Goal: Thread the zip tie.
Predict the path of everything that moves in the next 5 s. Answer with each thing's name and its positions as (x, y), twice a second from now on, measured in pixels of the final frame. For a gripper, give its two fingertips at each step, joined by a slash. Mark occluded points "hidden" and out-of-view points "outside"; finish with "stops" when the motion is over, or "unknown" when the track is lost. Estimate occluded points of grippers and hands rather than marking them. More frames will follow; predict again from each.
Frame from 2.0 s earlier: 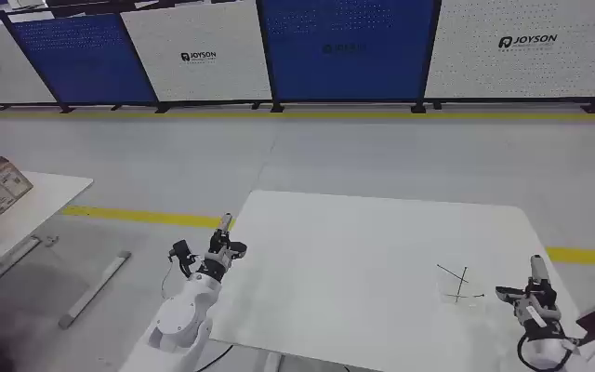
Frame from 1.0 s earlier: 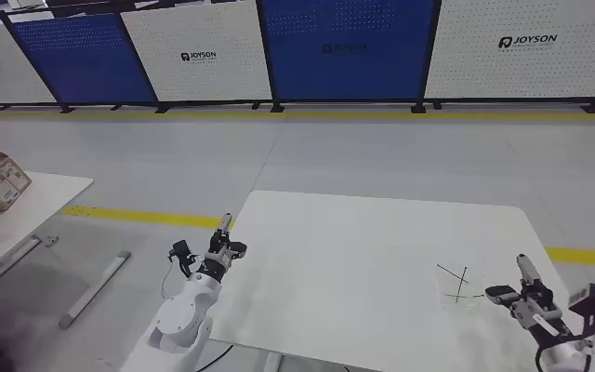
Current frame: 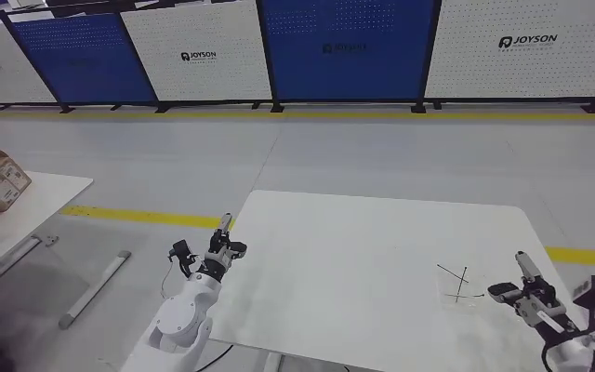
robot's right gripper: (520, 254)/(494, 286) (517, 258)/(499, 294) (515, 260)/(502, 293) (473, 270)/(489, 301) (472, 268)/(487, 300) (466, 275)/(500, 305) (466, 278)/(504, 307) (463, 286)/(512, 312) (464, 279)/(511, 308) (461, 283)/(509, 311) (472, 290)/(506, 310)

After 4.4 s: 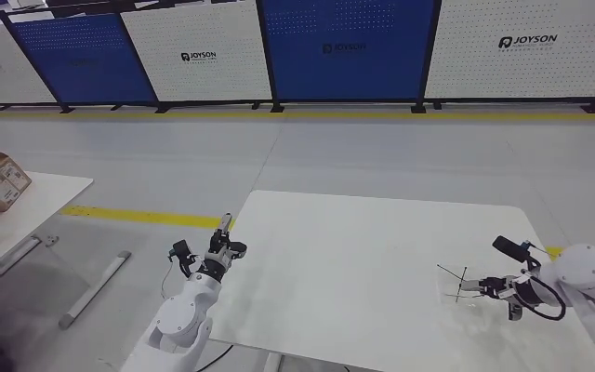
black zip tie: (465, 297) (465, 297) (465, 297) (465, 297) (465, 297) (464, 296) (467, 293) (466, 287) (466, 287) (444, 281) (422, 275)
robot's right gripper: (460, 285)/(510, 312) (469, 286)/(510, 310) (473, 293)/(496, 307) (474, 293)/(491, 303) (476, 293)/(487, 300) (478, 294)/(483, 297) (482, 292)/(483, 292) (484, 287)/(485, 287) (484, 287)/(485, 287) (458, 270)/(458, 270) (430, 272)/(430, 272)

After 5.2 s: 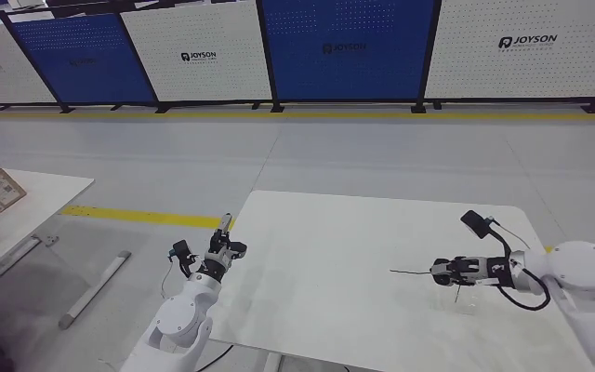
black zip tie: (413, 272) (408, 274) (401, 274) (391, 270) (380, 267) (373, 268) (367, 268) (369, 262) (368, 258) (363, 255) (360, 255)
robot's right gripper: (430, 272)/(430, 272) (419, 270)/(419, 271) (413, 274)/(413, 274) (395, 265)/(395, 265) (395, 265)/(395, 265) (382, 267)/(382, 267) (384, 265)/(384, 265) (383, 260)/(383, 260) (385, 258)/(385, 257) (375, 252)/(375, 252) (374, 251)/(374, 251)

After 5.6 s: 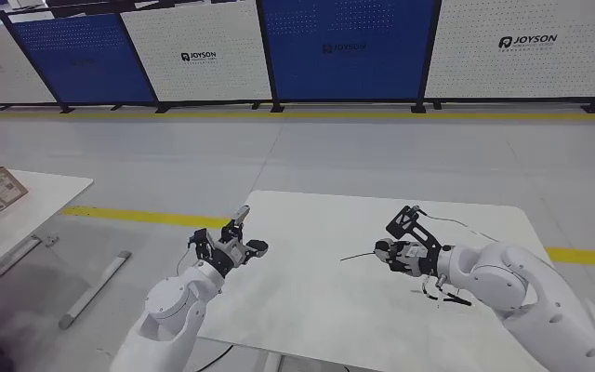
black zip tie: (360, 255) (358, 252) (356, 249) (352, 248) (346, 246) (341, 245) (339, 248) (339, 254) stops
robot's left gripper: (263, 242)/(245, 203) (279, 266)/(265, 222) (286, 270)/(270, 224) (286, 268)/(271, 223) (309, 280)/(290, 228) (311, 282)/(295, 230) (326, 284)/(310, 228) (330, 281)/(318, 227) (333, 280)/(324, 227) (336, 276)/(325, 225) (343, 268)/(335, 235)
robot's right gripper: (374, 251)/(374, 251) (376, 239)/(377, 238) (366, 244)/(367, 244) (364, 246)/(364, 245) (353, 244)/(353, 244) (351, 243)/(351, 242) (346, 252)/(346, 252) stops

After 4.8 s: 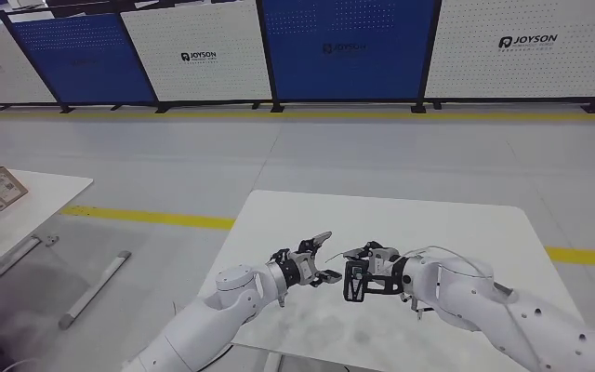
robot's left gripper: (339, 275)/(328, 227) (343, 260)/(339, 243) (342, 252)/(341, 251) (341, 251)/(341, 250) (340, 249)/(340, 249) (338, 250)/(339, 250) (337, 250)/(337, 250) (344, 256)/(344, 256) (348, 259)/(348, 259) (349, 261)/(349, 260) (349, 253)/(349, 253)
robot's right gripper: (346, 252)/(346, 252) (346, 252)/(346, 252) (346, 252)/(346, 252) (346, 252)/(347, 249) (381, 279)/(406, 228) (381, 287)/(409, 236) (379, 275)/(405, 252) (380, 277)/(404, 257) (407, 265)/(406, 275) (407, 270)/(405, 282) (397, 275)/(391, 293)

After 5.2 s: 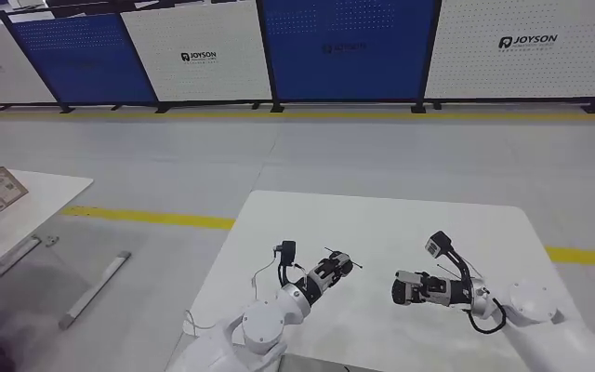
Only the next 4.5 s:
black zip tie: (343, 258) (349, 260) (355, 263) (359, 264) (359, 263) (359, 263) (360, 265) (361, 267) stops
robot's left gripper: (349, 253)/(349, 253) (358, 258)/(358, 258) (359, 259)/(359, 259) (364, 260)/(365, 260) (367, 259)/(367, 259) (365, 260)/(366, 260) (369, 263)/(369, 263) (367, 262)/(367, 262) (354, 275)/(370, 252) (348, 276)/(366, 250)
robot's right gripper: (397, 275)/(391, 292) (388, 271)/(380, 292) (386, 270)/(379, 292) (383, 265)/(375, 287) (382, 269)/(374, 287) (373, 275)/(371, 280) (373, 276)/(372, 278) stops

